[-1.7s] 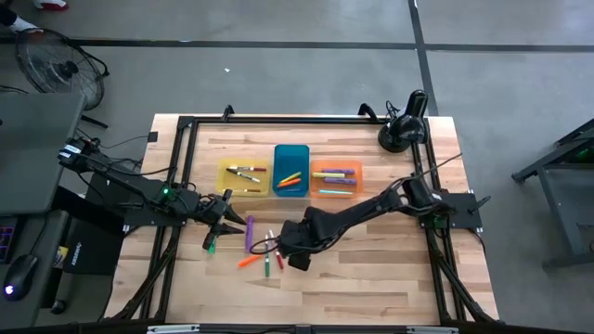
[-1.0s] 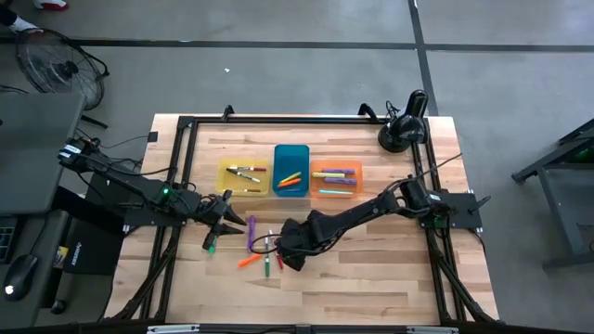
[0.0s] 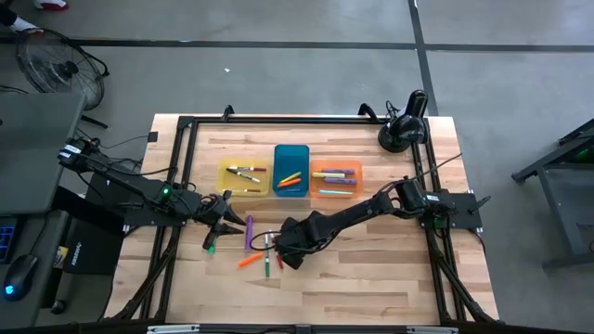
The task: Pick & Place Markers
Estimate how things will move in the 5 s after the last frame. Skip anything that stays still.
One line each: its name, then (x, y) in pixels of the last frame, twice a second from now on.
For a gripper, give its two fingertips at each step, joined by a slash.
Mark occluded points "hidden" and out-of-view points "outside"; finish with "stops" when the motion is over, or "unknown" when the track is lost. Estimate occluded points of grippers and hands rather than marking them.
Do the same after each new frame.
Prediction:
pink marker: hidden hidden hidden (284, 235) hidden hidden (291, 185) stops
robot's left gripper: (246, 225)/(244, 232) (246, 225)/(244, 232) (246, 226)/(244, 233) (246, 226)/(243, 233) (246, 225)/(243, 232) (246, 225)/(244, 232) (249, 227)/(247, 234) (249, 228)/(247, 234) (247, 226)/(246, 233) (242, 217)/(242, 223) (223, 212)/(227, 216)
robot's right gripper: (299, 247)/(303, 240) (303, 246)/(304, 245) (300, 240)/(300, 238) (294, 224)/(294, 223) (293, 201)/(293, 200) (287, 186)/(287, 185) (288, 182)/(288, 181) (289, 183)/(289, 180) (292, 180)/(293, 171) (306, 175)/(306, 165) (331, 186)/(332, 175)

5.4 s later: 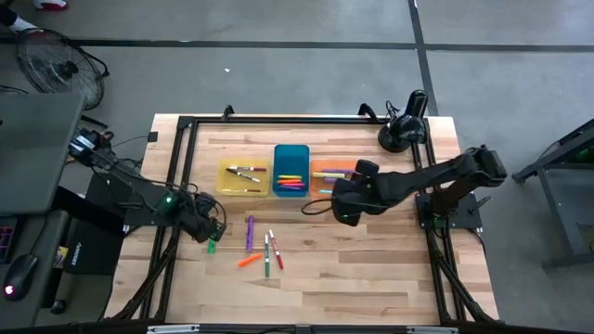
thick green marker: (213, 236) (213, 236) (213, 236) hidden hidden hidden hidden (214, 237) (224, 233) (247, 235) (267, 239)
robot's left gripper: (212, 224)/(217, 227) (204, 234)/(210, 237) (206, 236)/(212, 239) (207, 236)/(213, 239) (210, 238)/(216, 240) (209, 237)/(216, 239) (209, 240)/(215, 242) (208, 241)/(211, 242) (216, 238)/(218, 240) (249, 231)/(250, 235) (272, 237)/(272, 242)
robot's right gripper: (344, 192)/(348, 182) (345, 203)/(348, 193) (343, 211)/(346, 201) (342, 217)/(345, 207) (341, 218)/(344, 208) (339, 219)/(343, 208) (339, 223)/(342, 212) (339, 223)/(342, 213) (335, 222)/(338, 211) (312, 235)/(314, 224) (290, 245)/(291, 233)

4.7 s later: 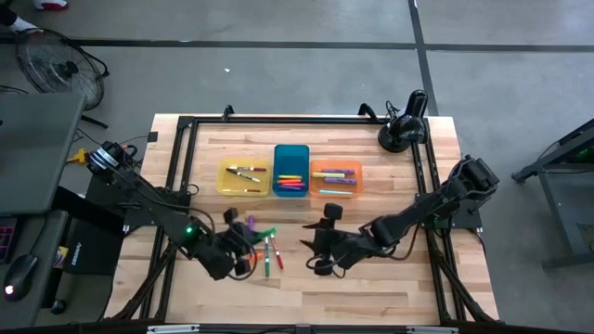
thick green marker: (259, 238) (272, 239) (276, 240) (277, 241) hidden hidden hidden hidden (340, 182) stops
robot's left gripper: (262, 235)/(262, 239) (276, 236)/(276, 240) (281, 238)/(281, 242) (281, 238)/(281, 245) (271, 220)/(272, 237) (249, 208)/(252, 224) (238, 204)/(242, 219) stops
robot's right gripper: (301, 240)/(303, 228) (284, 249)/(285, 236) (279, 249)/(279, 236) (279, 245)/(279, 240) (284, 232)/(284, 228) (306, 199)/(306, 195) (326, 173)/(327, 170) (333, 167)/(334, 164) (335, 181)/(335, 179) (332, 185)/(333, 178) (331, 179)/(332, 171)

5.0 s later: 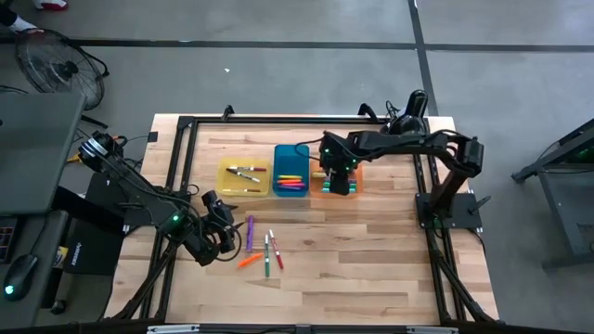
robot's left gripper: (239, 207)/(244, 222) (239, 208)/(244, 223) (237, 214)/(244, 227) (234, 220)/(245, 227) (242, 224)/(253, 229) (244, 229)/(256, 234) (241, 231)/(252, 238) (238, 231)/(244, 238) (239, 231)/(241, 234) (243, 227)/(245, 231) (251, 221)/(252, 224)
robot's right gripper: (331, 179)/(332, 171) (325, 181)/(326, 173) (312, 202)/(311, 193) (305, 215)/(305, 205) (307, 222)/(306, 212) (311, 227)/(310, 217) (311, 230)/(311, 221) (309, 231)/(309, 221) (307, 231)/(307, 221) stops

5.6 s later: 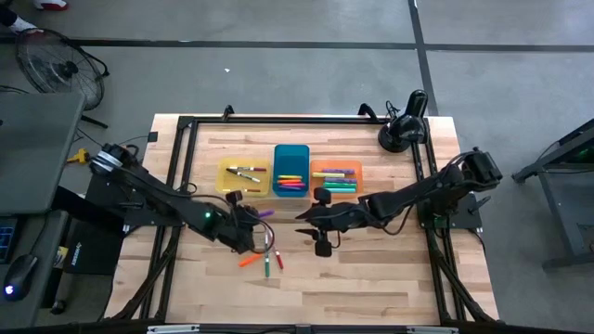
thick purple marker: (257, 217) (253, 218) (255, 221) (260, 222) (263, 222) (266, 219) (267, 218) (268, 214) (270, 208) (271, 204) hidden
robot's left gripper: (257, 214)/(258, 217) (254, 214)/(254, 218) (259, 219)/(259, 224) (261, 222)/(260, 227) (264, 221)/(264, 225) (266, 218)/(266, 223) (266, 219)/(265, 224) (266, 219)/(265, 225) (261, 206)/(261, 217) (245, 199)/(244, 210) (244, 204)/(243, 215)
robot's right gripper: (295, 230)/(295, 220) (282, 227)/(282, 216) (273, 229)/(273, 218) (272, 234)/(271, 222) (270, 224)/(270, 211) (259, 229)/(258, 214) (256, 225)/(256, 217) (256, 222)/(256, 218) (257, 217)/(256, 213) (264, 207)/(264, 203) (287, 189)/(287, 186)

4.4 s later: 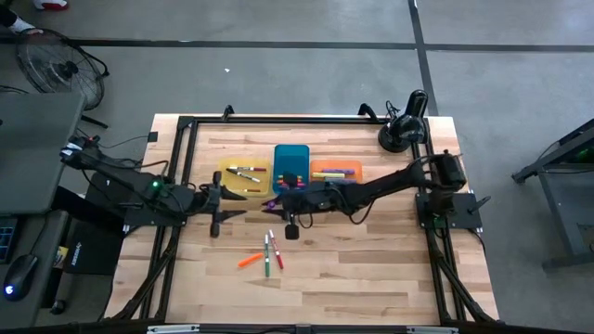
thick purple marker: (271, 204) hidden hidden hidden hidden (337, 179) (335, 181) (334, 184) hidden hidden hidden
robot's left gripper: (247, 199)/(247, 210) (244, 201)/(243, 213) (243, 209)/(241, 220) (247, 203)/(243, 214) (247, 205)/(243, 216) (247, 205)/(243, 216) (247, 206)/(244, 216) (248, 202)/(246, 212) (247, 212)/(245, 221) (247, 227)/(247, 236) (251, 233)/(251, 242)
robot's right gripper: (260, 211)/(260, 207) (284, 191)/(284, 188) (298, 175)/(298, 172) (319, 173)/(319, 170) (328, 177)/(328, 174) (332, 177)/(332, 172) (333, 175)/(333, 169) (327, 174)/(328, 167) (309, 194)/(309, 187) (308, 204)/(308, 197) (316, 220)/(317, 213)

